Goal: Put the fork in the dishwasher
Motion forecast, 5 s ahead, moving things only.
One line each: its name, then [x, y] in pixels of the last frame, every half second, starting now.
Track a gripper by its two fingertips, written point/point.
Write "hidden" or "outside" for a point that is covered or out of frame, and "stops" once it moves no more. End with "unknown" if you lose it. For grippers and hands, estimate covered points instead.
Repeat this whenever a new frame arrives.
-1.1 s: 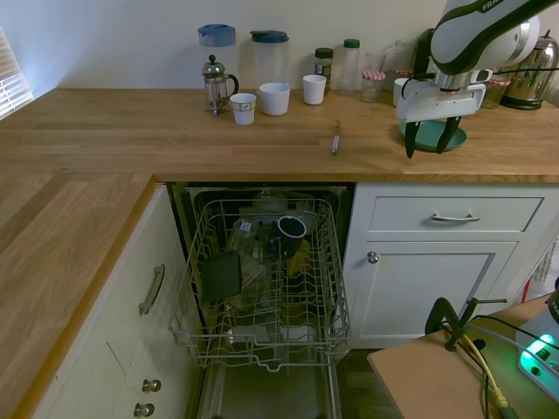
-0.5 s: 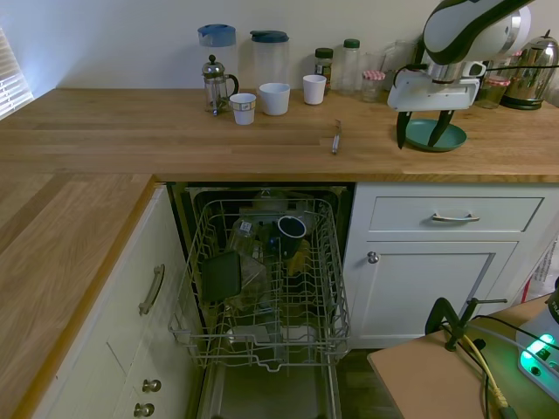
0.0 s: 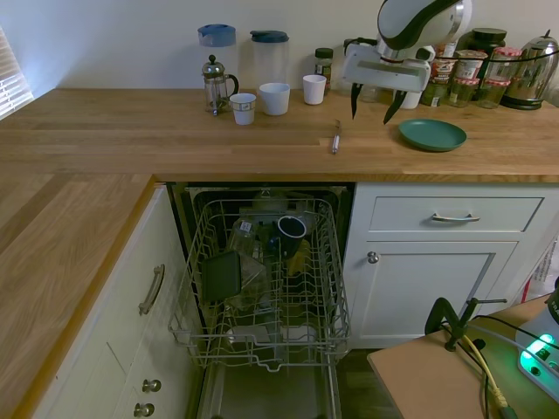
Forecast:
silver metal fork: [336, 137] [336, 137] [336, 137] [336, 137] [337, 137] [338, 137] [343, 138] [334, 144] [319, 174] [317, 198] [311, 254]
robot gripper: [353, 120]/[383, 124] [335, 122]/[363, 129] [325, 131]/[351, 138] [323, 135]/[347, 141] [328, 136]/[343, 139] [336, 136]/[341, 138] [342, 135]/[344, 136] [333, 141]/[335, 142] [317, 170]/[321, 170] [315, 192]/[319, 193] [309, 246]/[313, 247]

